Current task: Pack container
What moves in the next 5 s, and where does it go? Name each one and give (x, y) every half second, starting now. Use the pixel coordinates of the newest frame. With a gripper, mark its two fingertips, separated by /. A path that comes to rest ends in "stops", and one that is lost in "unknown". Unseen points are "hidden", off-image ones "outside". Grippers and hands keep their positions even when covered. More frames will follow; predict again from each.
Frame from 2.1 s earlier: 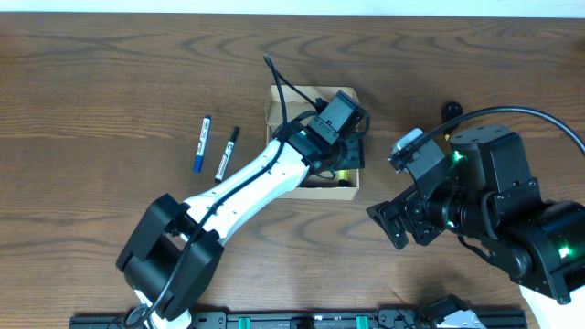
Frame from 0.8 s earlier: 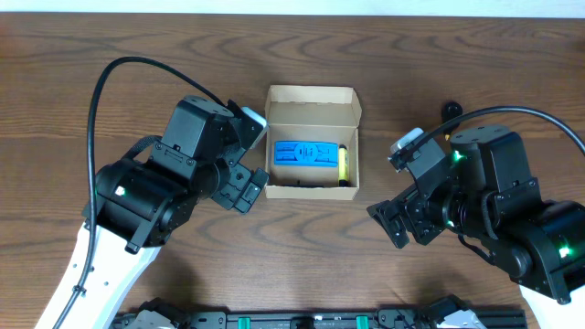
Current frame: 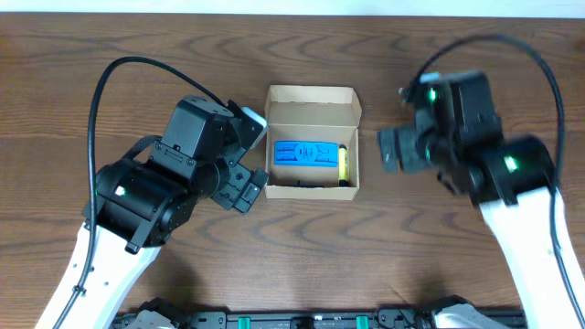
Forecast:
black correction tape with yellow tip: hidden (451, 120) (451, 120) (451, 120) (451, 120) (450, 122) (433, 115) (393, 97) (335, 131) (300, 154) (294, 174)
robot's right gripper: (385, 136)/(438, 127) (428, 97)/(472, 108) (429, 99)/(468, 111) (436, 111)/(472, 125) (438, 111)/(467, 123) (446, 117)/(459, 122) (438, 116)/(451, 121) (366, 100)/(381, 96) (306, 151)/(313, 139) (298, 161)/(302, 149) (297, 167)/(303, 151)

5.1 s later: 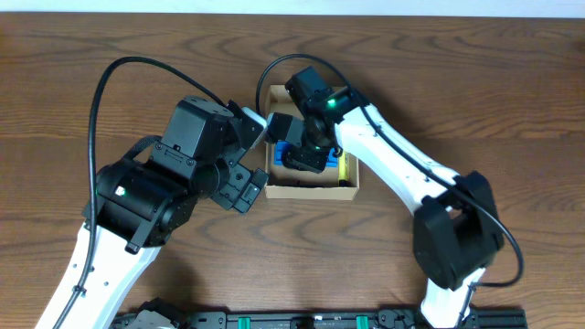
robot's left gripper: (215, 142)/(259, 175) (215, 142)/(259, 175) (215, 142)/(259, 175) (217, 139)/(260, 172) (189, 125)/(237, 151) (180, 126)/(222, 143) (200, 138)/(237, 153) (210, 148)/(247, 161) (217, 146)/(244, 155) (218, 146)/(240, 151) (226, 148)/(229, 148)
robot's right gripper: (298, 168)/(305, 148) (306, 155)/(318, 127) (383, 194)/(428, 167) (393, 213)/(445, 185) stops

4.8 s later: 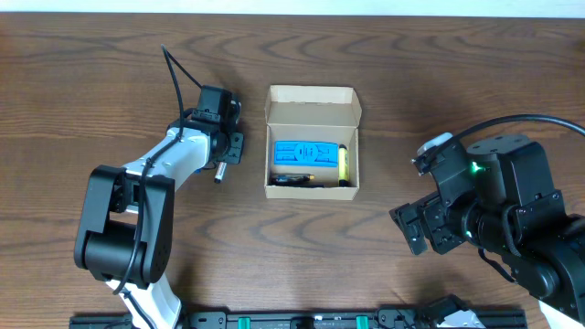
white marker with black cap: (227, 154) (226, 156) (220, 148) hidden hidden hidden hidden (306, 169) stops
robot's left gripper: (222, 147)/(232, 149) (226, 151)/(228, 151) (223, 136)/(225, 137) (301, 149)/(302, 151) (317, 162)/(316, 164) (316, 167)/(316, 169) (319, 154)/(317, 172) (294, 113)/(305, 134) (188, 107)/(221, 121) (157, 105)/(208, 117) (169, 127)/(212, 133)

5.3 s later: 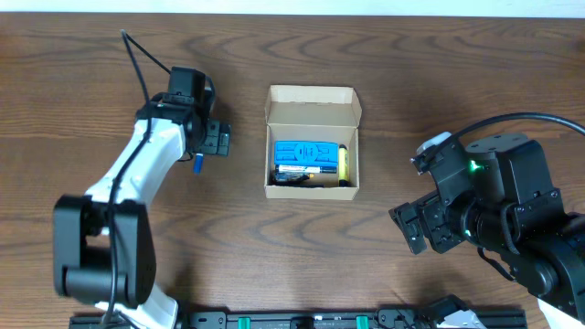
white marker with blue cap: (202, 144) (202, 144) (202, 144) (203, 145) (205, 145) (207, 143) hidden hidden (303, 172) stops
robot's left gripper: (180, 136)/(221, 142) (184, 141)/(222, 145) (185, 140)/(222, 144) (197, 144)/(216, 146) (202, 150)/(204, 150) (232, 121)/(233, 122) (316, 149)/(316, 151) (307, 151)/(306, 162) (296, 136)/(304, 162) (262, 125)/(263, 126) (235, 122)/(235, 122)
robot's right gripper: (393, 213)/(445, 185) (393, 213)/(445, 185) (393, 213)/(445, 185) (393, 213)/(445, 185) (393, 213)/(445, 185) (393, 213)/(445, 185) (393, 213)/(445, 185) (393, 213)/(445, 185) (393, 213)/(445, 185) (393, 212)/(444, 184) (378, 202)/(429, 177)

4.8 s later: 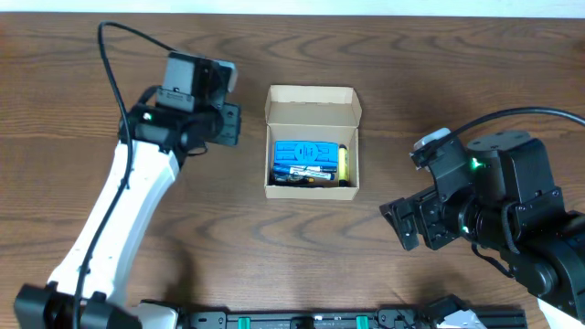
cardboard box with hinged lid: (313, 143) (313, 143) (313, 143) (313, 143) (311, 141) (309, 128) (308, 131) (310, 148) (310, 155) stops
robot's left gripper: (230, 118)/(231, 118) (246, 117)/(246, 117) (248, 110)/(248, 110) (257, 113)/(258, 113) (261, 108)/(261, 108) (263, 97)/(263, 97) (263, 83)/(264, 83) (258, 99)/(258, 99) (272, 149)/(273, 149) (279, 170)/(279, 170) (269, 176)/(270, 176)
robot's right gripper: (383, 208)/(434, 182) (374, 164)/(391, 157) (398, 123)/(398, 123) (374, 124)/(374, 124) (349, 115)/(349, 115) (338, 103)/(338, 103) (337, 96)/(337, 96) (342, 95)/(342, 95) (351, 139)/(351, 139) (348, 169)/(348, 169) (352, 179)/(352, 179)

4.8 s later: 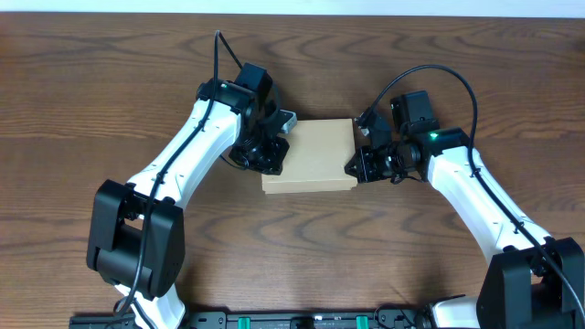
robot's left gripper: (278, 172)/(279, 172) (251, 167)/(252, 167) (233, 221)/(240, 225) (218, 212)/(258, 234) (207, 217)/(248, 236) (146, 192)/(196, 194) (163, 205)/(207, 207) stops
robot's right gripper: (348, 171)/(348, 171) (375, 180)/(375, 180) (400, 244)/(425, 235) (391, 245)/(435, 235) (391, 245)/(435, 235) (391, 245)/(435, 235) (391, 245)/(435, 235) (391, 245)/(435, 235) (391, 245)/(435, 235) (372, 236)/(414, 213) (341, 241)/(377, 212)

